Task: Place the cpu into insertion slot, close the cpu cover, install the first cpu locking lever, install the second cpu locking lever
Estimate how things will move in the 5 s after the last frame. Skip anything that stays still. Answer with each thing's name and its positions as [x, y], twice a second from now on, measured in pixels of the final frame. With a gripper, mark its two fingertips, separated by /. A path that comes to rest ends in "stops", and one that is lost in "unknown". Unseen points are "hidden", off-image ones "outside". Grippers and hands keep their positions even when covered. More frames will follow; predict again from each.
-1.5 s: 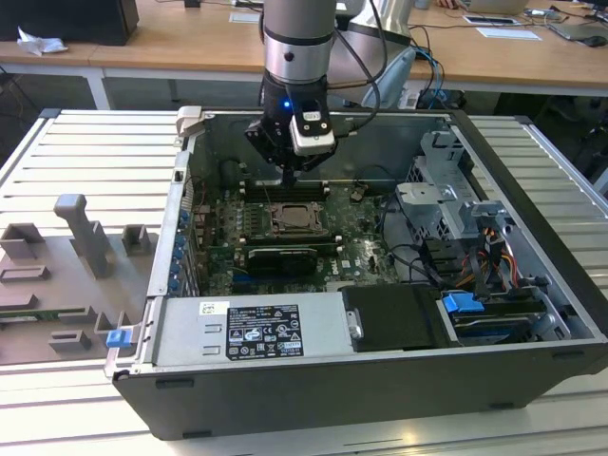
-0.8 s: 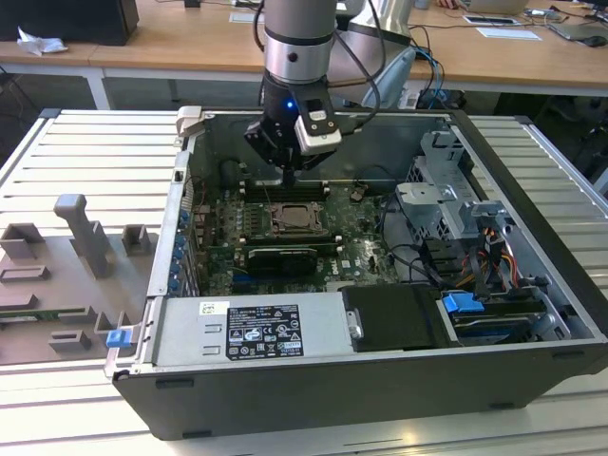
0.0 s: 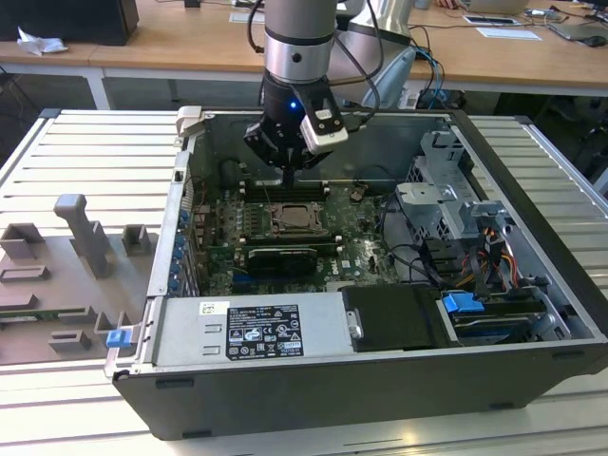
gripper: [290, 201]/[289, 201] [289, 201]/[289, 201] [274, 202]/[273, 203] [270, 204]/[269, 204] [262, 205]/[262, 205] [257, 205]/[257, 205] [253, 200]/[253, 200] [253, 197]/[253, 197] [257, 196]/[257, 196] stops

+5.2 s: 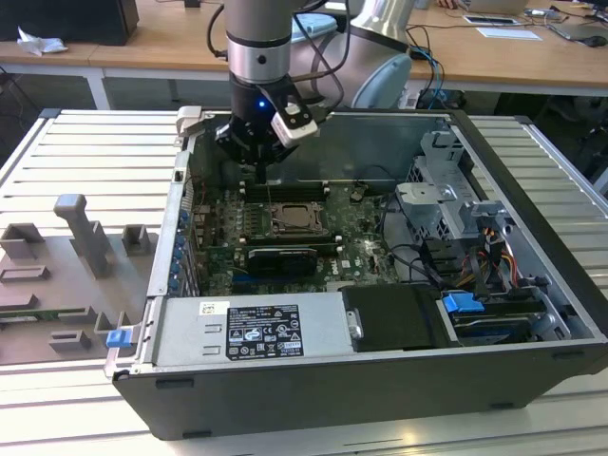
metal cpu locking lever: [269, 192] [274, 191] [281, 192] [291, 195] stops
gripper: [261, 196]/[261, 196] [267, 196]/[266, 196] [279, 197]/[278, 197] [284, 195]/[284, 195] [286, 198]/[285, 198] stops

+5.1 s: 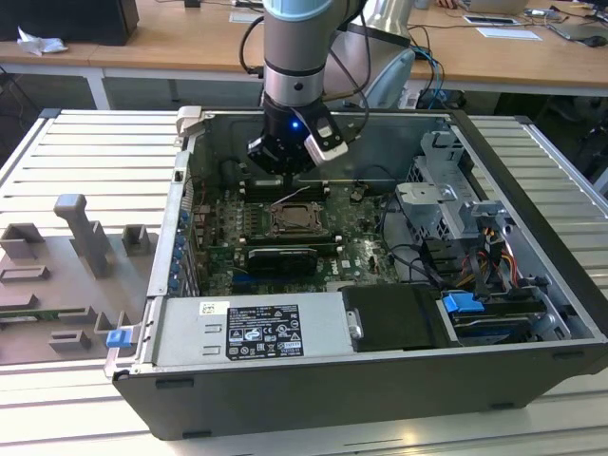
gripper: [288, 201]/[288, 201] [292, 203]/[291, 203] [297, 204]/[297, 204] [300, 205]/[299, 205] [301, 206]/[301, 206] [302, 207]/[302, 207] stops

